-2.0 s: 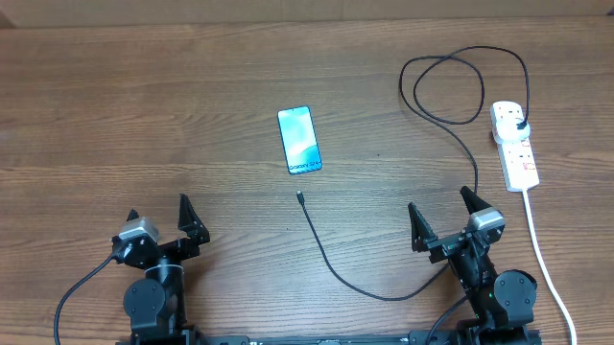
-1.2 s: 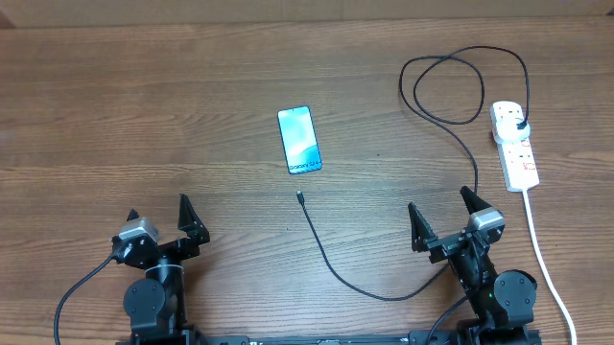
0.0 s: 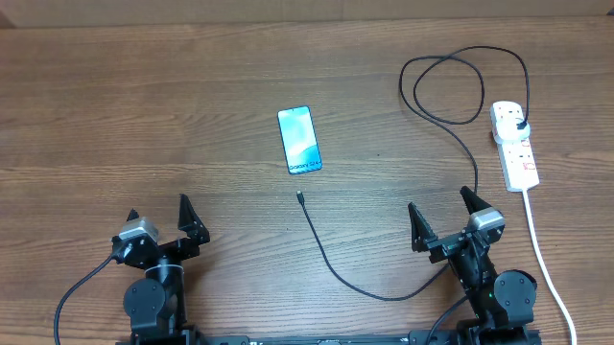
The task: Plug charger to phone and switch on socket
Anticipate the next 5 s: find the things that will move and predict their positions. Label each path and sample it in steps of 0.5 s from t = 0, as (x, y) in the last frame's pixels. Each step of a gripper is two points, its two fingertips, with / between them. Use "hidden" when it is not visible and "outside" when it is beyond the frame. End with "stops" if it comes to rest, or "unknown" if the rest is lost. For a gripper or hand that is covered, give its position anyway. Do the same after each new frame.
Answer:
robot's left gripper: (135, 210)/(183, 196) (135, 210)/(183, 196) (135, 210)/(183, 196) (135, 210)/(183, 196) (135, 211)/(183, 196) (135, 211)/(182, 196) (135, 211)/(182, 196) (165, 208)/(212, 203) (190, 179)/(240, 183) (248, 168)/(295, 181) (262, 169)/(306, 183)

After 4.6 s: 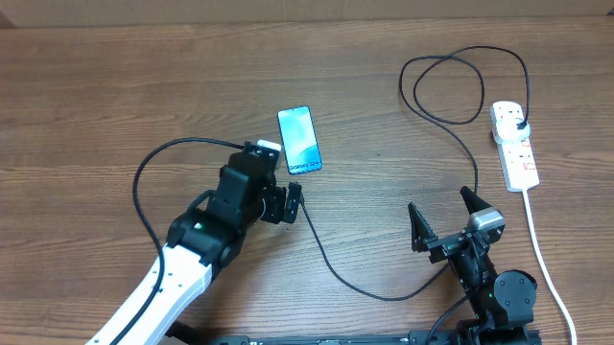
robot's left gripper: (250, 171)/(296, 185) (262, 170)/(307, 181) (267, 168)/(313, 169) (274, 166)/(318, 159) (280, 154)/(322, 144) (283, 149)/(324, 141) (282, 147)/(322, 142) (275, 154)/(315, 150) (274, 154)/(311, 150) stops

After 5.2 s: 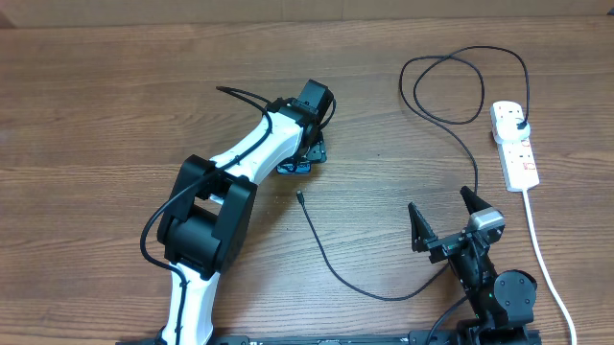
smartphone with blue screen: (292, 141) (291, 142) (291, 142) (282, 144) (276, 145) stops
robot's left gripper: (275, 156)/(308, 152) (275, 156)/(306, 152) (276, 156)/(306, 152) (275, 159)/(305, 155) (273, 152)/(314, 147) (263, 134)/(305, 134) (260, 130)/(300, 137) (258, 140)/(298, 147) (258, 144)/(298, 148) (258, 149)/(296, 151) (260, 153)/(291, 154)

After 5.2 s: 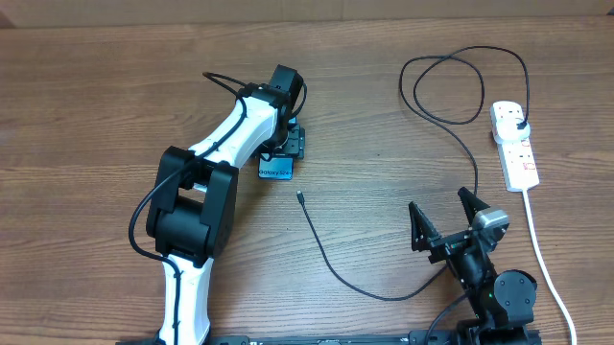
smartphone with blue screen: (277, 147) (276, 147) (276, 147) (275, 150) (275, 155) (274, 159) (274, 163) (273, 166) (274, 166) (278, 164) (288, 156)
robot's left gripper: (260, 153)/(291, 154) (260, 154)/(290, 153) (260, 155)/(290, 154) (259, 159)/(290, 155) (259, 164)/(290, 160) (260, 167)/(291, 162) (261, 167)/(291, 162) (259, 173)/(289, 165) (259, 173)/(289, 165) (268, 169)/(297, 160) (277, 159)/(306, 148)
robot's right gripper: (413, 204)/(458, 190) (422, 197)/(446, 197) (420, 199)/(439, 199) (405, 210)/(427, 202) (396, 215)/(420, 206) (389, 205)/(419, 199) (388, 196)/(418, 191) (378, 207)/(407, 199) (374, 211)/(400, 203) (372, 208)/(401, 202) (333, 200)/(365, 189)

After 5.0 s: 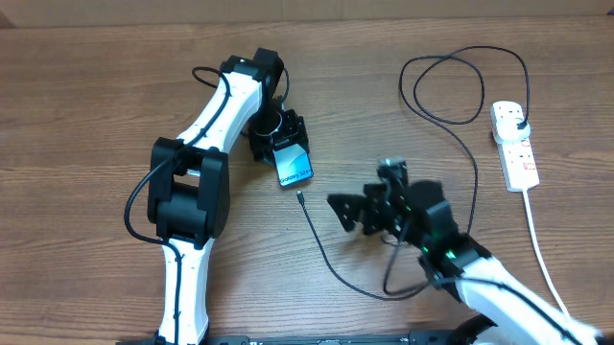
smartphone with blue screen: (289, 155) (301, 143) (317, 131) (325, 126) (340, 133) (364, 110) (334, 117) (304, 124) (291, 127) (287, 118) (289, 121)
robot's left gripper: (278, 159)/(306, 148) (295, 148)/(321, 134) (311, 144)/(334, 126) (318, 142)/(339, 122) (303, 129)/(333, 102) (266, 108)/(306, 106) (281, 144)/(304, 145) (281, 136)/(296, 129) (289, 116)/(296, 108) (295, 111)/(296, 109) (296, 111)/(296, 109)
robot's right gripper: (330, 197)/(362, 186) (311, 175)/(343, 171) (314, 154)/(345, 155) (324, 139)/(334, 140) (345, 142)/(345, 142) (361, 122)/(361, 122) (337, 128)/(337, 128) (306, 135)/(306, 135) (297, 137)/(297, 137) (296, 128)/(296, 128) (293, 130)/(301, 136)

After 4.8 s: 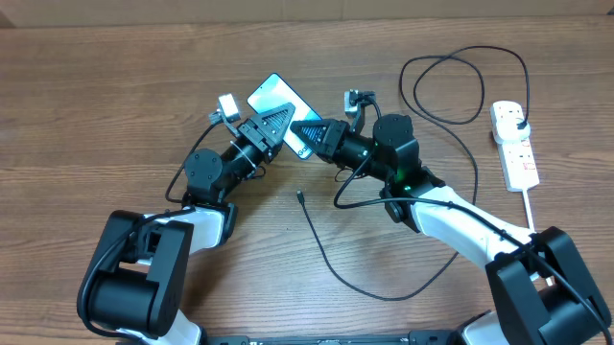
smartphone with blue screen: (286, 116) (292, 127) (274, 146) (267, 149) (255, 146) (246, 139) (246, 137) (246, 138) (246, 137) (246, 141) (252, 146)
robot's left gripper: (295, 111)/(295, 108) (296, 120)/(296, 120) (278, 139)/(278, 138) (266, 139)/(266, 139) (263, 141)/(263, 140) (249, 129)/(249, 129) (249, 129)/(249, 129) (249, 129)/(250, 129) (249, 129)/(249, 128) (249, 132)/(249, 132) (250, 138)/(250, 138)
robot's right gripper: (296, 128)/(296, 128) (306, 128)/(320, 138) (334, 160)/(365, 162) (305, 202)/(346, 186) (299, 214)/(329, 198) (297, 213)/(323, 196) (292, 217)/(316, 201) (297, 212)/(317, 199) (297, 207)/(311, 198) (307, 205)/(307, 205) (330, 202)/(330, 202)

